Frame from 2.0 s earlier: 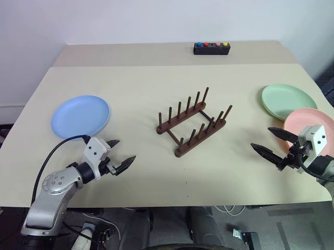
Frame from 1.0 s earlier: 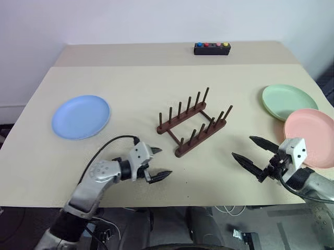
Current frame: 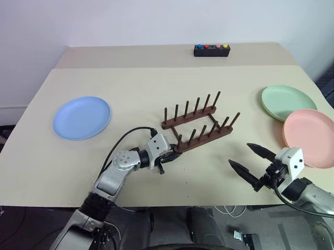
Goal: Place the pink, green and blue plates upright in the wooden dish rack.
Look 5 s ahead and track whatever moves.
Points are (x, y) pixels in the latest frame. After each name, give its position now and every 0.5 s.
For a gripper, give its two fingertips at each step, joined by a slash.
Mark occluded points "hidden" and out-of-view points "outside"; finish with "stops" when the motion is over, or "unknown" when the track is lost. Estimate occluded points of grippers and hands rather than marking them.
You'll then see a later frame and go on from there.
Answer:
wooden dish rack: (199, 123) (211, 125) (214, 125) (214, 125) (214, 125) (212, 121) (212, 119) (211, 117) stops
left gripper: (178, 146)/(182, 153) (183, 141)/(186, 149) (185, 132)/(189, 154) (172, 142)/(175, 149) (186, 150)/(187, 153) (185, 143)/(186, 145) (184, 140)/(186, 142) (184, 138)/(185, 140) (180, 135)/(182, 137) (183, 148)/(183, 151) (187, 153)/(187, 155)
right gripper: (228, 159)/(247, 143) (223, 168)/(240, 152) (224, 169)/(242, 153) (237, 160)/(241, 157) (240, 152)/(242, 149) (236, 142)/(238, 140) (237, 142)/(239, 140) (237, 141)/(239, 139) (245, 147)/(246, 145) (277, 150)/(296, 139) (286, 151)/(296, 145)

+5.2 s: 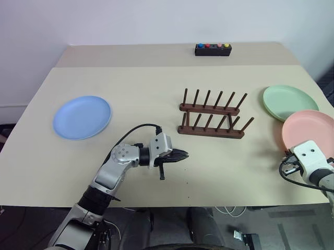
pink plate: (313, 139) (296, 119) (275, 90) (256, 72) (254, 82) (252, 93) (250, 101) stops
green plate: (290, 104) (290, 104) (290, 104) (290, 104) (290, 104) (290, 104) (290, 104) (291, 104) (291, 104) (293, 102) (307, 55)
right gripper: (287, 151)/(290, 149) (279, 130)/(282, 128) (269, 101)/(272, 99) (259, 80)/(262, 78) (258, 84)/(263, 82) (258, 88)/(264, 87) (258, 90)/(269, 89) (267, 101)/(275, 99) (275, 112)/(281, 110) (282, 121)/(285, 119) (288, 80)/(293, 77)

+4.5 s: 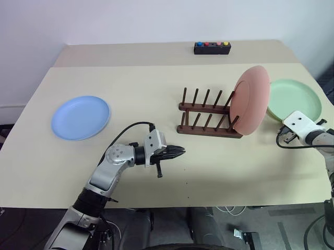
pink plate: (250, 101) (250, 101) (250, 101) (250, 101) (250, 101) (250, 101) (250, 101) (250, 101) (249, 104) (248, 107) (248, 108)
green plate: (293, 102) (307, 55) (320, 9) (263, 27) (218, 67) (218, 80) (220, 85) (221, 93) (220, 95) (219, 98) (219, 102)
left gripper: (185, 148)/(185, 152) (185, 147)/(186, 150) (186, 146)/(187, 149) (181, 144)/(182, 147) (174, 142)/(175, 145) (174, 142)/(175, 146) (174, 142)/(175, 145) (175, 142)/(176, 145) (174, 143)/(176, 146) (171, 141)/(172, 144) (159, 132)/(163, 137)
right gripper: (282, 121)/(285, 119) (288, 80)/(293, 77) (295, 39)/(301, 35) (252, 51)/(259, 47) (218, 82)/(223, 79) (219, 89)/(223, 86) (218, 92)/(226, 89) (216, 96)/(230, 87) (213, 105)/(230, 88) (215, 111)/(234, 86) (211, 112)/(230, 80)

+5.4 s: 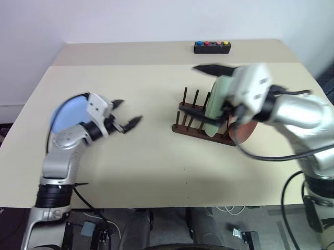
blue plate: (81, 117) (81, 117) (85, 115) (108, 88) (140, 48) (165, 39) (172, 36) (167, 35) (169, 25) (176, 28) (184, 32)
left gripper: (124, 101)/(142, 116) (54, 114)/(64, 115) (58, 117)/(62, 118) (77, 83)/(80, 84) (104, 35)/(107, 35) (127, 22)/(131, 22) (125, 15)/(136, 15) (79, 0)/(120, 0) (8, 0)/(52, 0) (50, 27)/(85, 28) (92, 54)/(118, 56)
right gripper: (178, 107)/(192, 67) (159, 130)/(163, 99) (161, 132)/(166, 103) (162, 127)/(167, 98) (158, 108)/(165, 77) (158, 92)/(163, 69) (162, 84)/(162, 79) (161, 83)/(160, 79) (158, 71)/(159, 68) (166, 64)/(170, 60) (173, 57)/(182, 52)

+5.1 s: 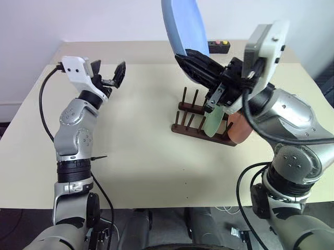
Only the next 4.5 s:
blue plate: (185, 32) (191, 55) (196, 68) (195, 71) (194, 74) (198, 81) (192, 94) (190, 96) stops
left gripper: (100, 60)/(125, 61) (121, 82)/(141, 91) (132, 95)/(150, 107) (132, 96)/(150, 108) (132, 96)/(150, 108) (132, 96)/(150, 108) (132, 96)/(150, 108) (133, 97)/(151, 109) (134, 101)/(152, 113) (136, 107)/(152, 121)
right gripper: (175, 56)/(184, 50) (187, 60)/(195, 57) (195, 60)/(201, 60) (195, 60)/(201, 60) (196, 60)/(201, 60) (201, 64)/(206, 65) (198, 60)/(207, 61) (190, 62)/(206, 58) (233, 74)/(255, 59) (278, 112)/(301, 96)

